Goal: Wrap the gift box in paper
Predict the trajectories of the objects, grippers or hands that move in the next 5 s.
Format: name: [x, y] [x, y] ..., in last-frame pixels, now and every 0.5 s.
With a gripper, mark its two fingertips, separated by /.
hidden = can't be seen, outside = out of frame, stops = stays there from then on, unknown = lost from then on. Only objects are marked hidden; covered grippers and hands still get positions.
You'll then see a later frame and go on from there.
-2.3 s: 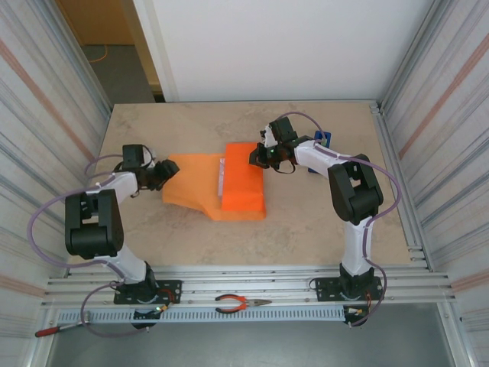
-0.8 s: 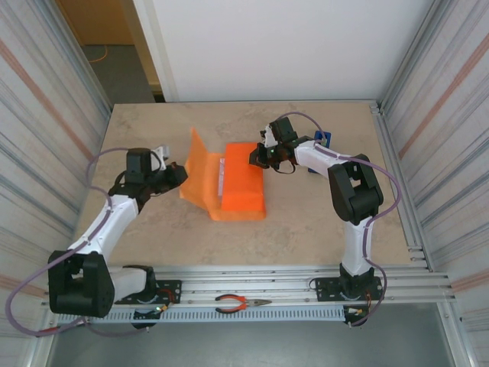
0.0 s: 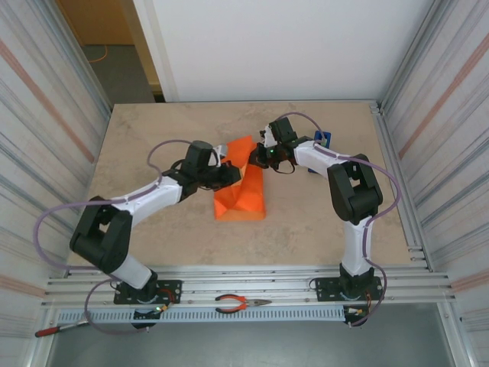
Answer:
robot's left gripper: [242, 176]/[242, 176] [249, 177]/[250, 177] [253, 181]/[253, 181] [254, 181]/[254, 181] [254, 182]/[254, 182] [253, 182]/[254, 181] [253, 182]/[254, 181] [253, 182]/[254, 181] [240, 174]/[247, 170] [205, 170]/[212, 163] [217, 191]/[227, 188]
robot's right gripper: [248, 163]/[249, 163] [247, 163]/[248, 163] [247, 162]/[247, 162] [247, 161]/[247, 162] [248, 158]/[252, 160] [259, 151]/[269, 157] [250, 153]/[263, 160] [249, 163]/[261, 167] stops

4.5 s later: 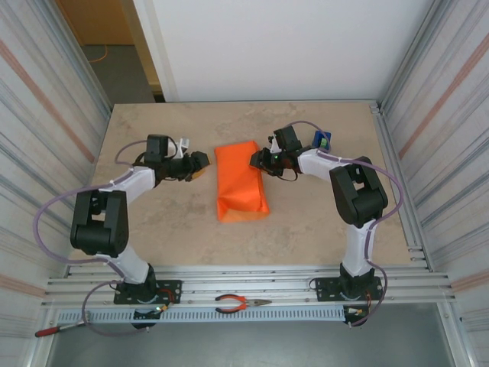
robot's left gripper: [205, 169]/[211, 163] [217, 191]/[227, 187] [216, 197]/[229, 198] [205, 170]/[216, 166] [217, 175]/[228, 170] [218, 179]/[230, 176] stops
robot's right gripper: [251, 164]/[258, 168] [251, 164]/[258, 168] [251, 164]/[258, 168] [251, 164]/[257, 168] [251, 164]/[257, 168] [251, 163]/[259, 168] [259, 155]/[266, 160] [244, 173]/[248, 175] [265, 153]/[269, 157] [326, 143]/[329, 148] [324, 152]/[327, 157]

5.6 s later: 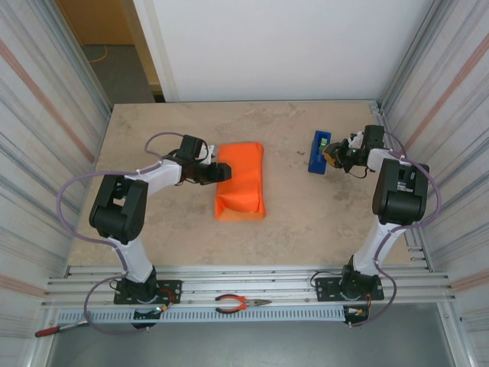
piece of clear tape: [320, 155] [320, 155] [320, 154] [320, 154] [319, 158] [318, 164] [318, 168] [318, 171] [307, 167] [283, 157] [262, 159]
robot's right gripper: [323, 152]/[325, 156] [322, 153]/[324, 156] [322, 154]/[322, 154] [321, 148]/[321, 148] [320, 154]/[320, 155] [319, 162]/[319, 162] [318, 166]/[319, 166] [319, 169]/[320, 169] [314, 175]/[314, 175] [287, 155]/[288, 156] [256, 158]/[257, 158]

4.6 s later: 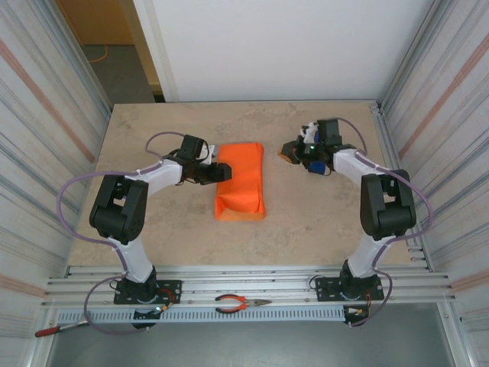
piece of clear tape: [278, 155] [258, 161] stops
robot's right gripper: [279, 153]/[279, 153] [255, 158]/[256, 158] [256, 160]/[256, 160] [259, 164]/[259, 164] [257, 164]/[259, 165] [256, 163]/[260, 164] [256, 163]/[261, 164] stops

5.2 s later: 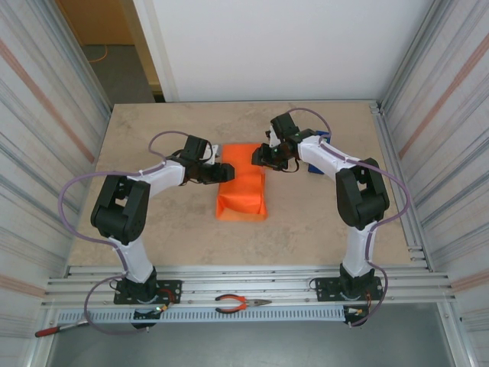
robot's right gripper: [255, 163]/[264, 165] [253, 162]/[265, 165] [271, 163]/[275, 165] [257, 160]/[259, 161] [261, 166]/[262, 167] [270, 163]/[271, 163] [264, 168]/[264, 168] [269, 167]/[269, 167] [266, 171]/[266, 171] [274, 168]/[275, 168] [258, 154]/[258, 154]

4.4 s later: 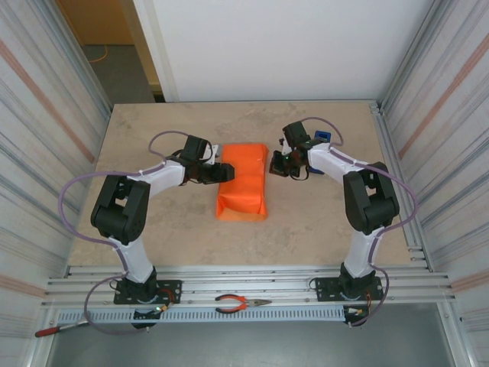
robot's left gripper: [222, 178]/[233, 176] [222, 178]/[234, 176] [220, 179]/[234, 177] [211, 159]/[226, 156] [207, 171]/[221, 167] [204, 172]/[218, 166] [205, 177]/[219, 170] [206, 176]/[219, 169] [205, 176]/[219, 169] [195, 174]/[214, 166] [186, 173]/[206, 164]
robot's right gripper: [272, 171]/[272, 171] [261, 153]/[262, 153] [255, 158]/[255, 158] [258, 153]/[259, 154] [259, 170]/[259, 170] [271, 164]/[272, 165] [269, 173]/[269, 173] [267, 175]/[268, 176] [275, 176]/[275, 176] [256, 153]/[257, 153] [257, 159]/[257, 160]

